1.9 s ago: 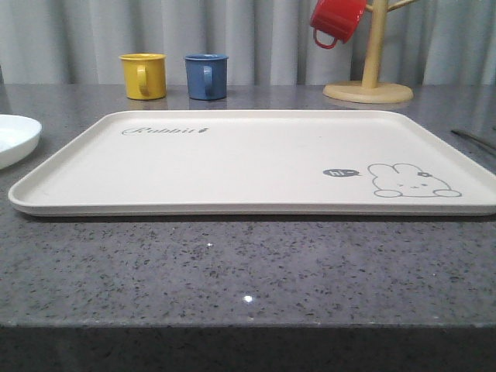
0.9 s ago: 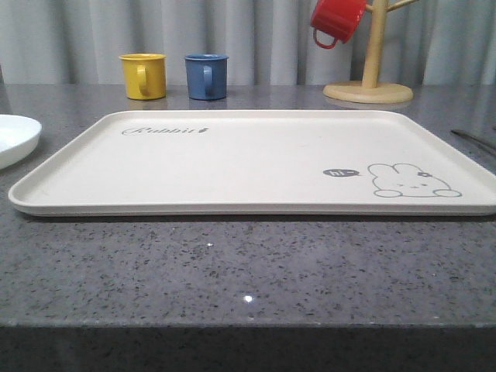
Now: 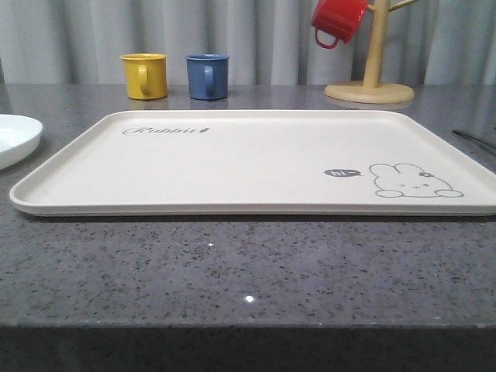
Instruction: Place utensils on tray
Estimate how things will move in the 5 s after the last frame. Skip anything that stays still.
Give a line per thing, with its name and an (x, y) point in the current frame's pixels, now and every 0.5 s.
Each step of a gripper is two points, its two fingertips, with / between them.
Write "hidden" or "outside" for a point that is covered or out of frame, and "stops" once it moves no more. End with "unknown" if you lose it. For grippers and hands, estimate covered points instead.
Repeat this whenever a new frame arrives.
white plate: (15, 139) (15, 139) (15, 139) (15, 139) (18, 118) (23, 83) (27, 47) (120, 26) (177, 132) (179, 151) (179, 151)
left gripper: outside outside outside outside outside outside (19, 59)/(8, 51) (162, 22)/(152, 15) (227, 144)/(206, 132) (237, 178)/(203, 161) (222, 97)/(199, 96)

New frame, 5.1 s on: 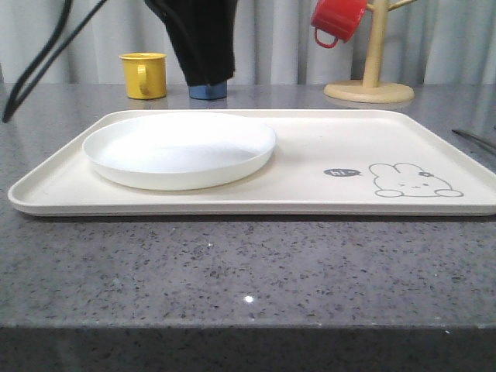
metal fork: (477, 140) (477, 140) (477, 140) (477, 140) (477, 140) (477, 140) (477, 140) (477, 140) (476, 122) (449, 94) (336, 124)
left gripper: (219, 81)/(198, 84) (96, 60)/(78, 65) outside outside outside outside outside outside outside outside outside
right gripper: outside outside outside outside outside outside (493, 128)/(494, 129) (489, 148)/(494, 149) (493, 139)/(494, 139) (463, 105)/(467, 106) (321, 123)/(332, 122)

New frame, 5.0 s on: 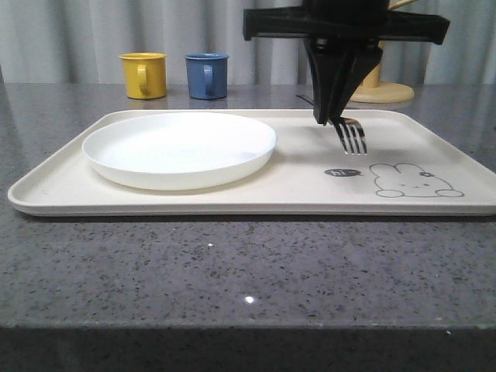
metal fork: (336, 124) (314, 154) (310, 160) stops
pair of metal chopsticks: hidden hidden hidden hidden hidden hidden hidden (478, 71) (419, 116) (371, 153) (371, 160)
right gripper: (321, 122)/(332, 122) (301, 152)/(313, 152) (299, 137)/(334, 138) (348, 71)/(384, 72) outside outside outside outside outside (367, 162)/(386, 163) (363, 162)/(390, 163)

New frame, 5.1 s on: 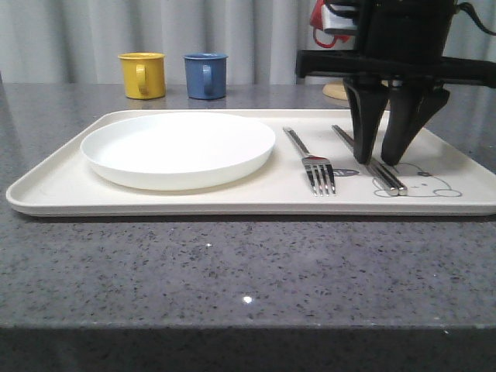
metal spoon: hidden hidden hidden hidden hidden hidden (473, 56) (450, 107) (438, 145) (435, 160) (435, 164)
right gripper: (363, 162)/(391, 164) (405, 58)/(438, 57) outside outside outside outside (475, 69)/(488, 71) (433, 106)/(447, 108) (417, 139)/(432, 140) (413, 154)/(429, 155) (415, 51)/(440, 53)

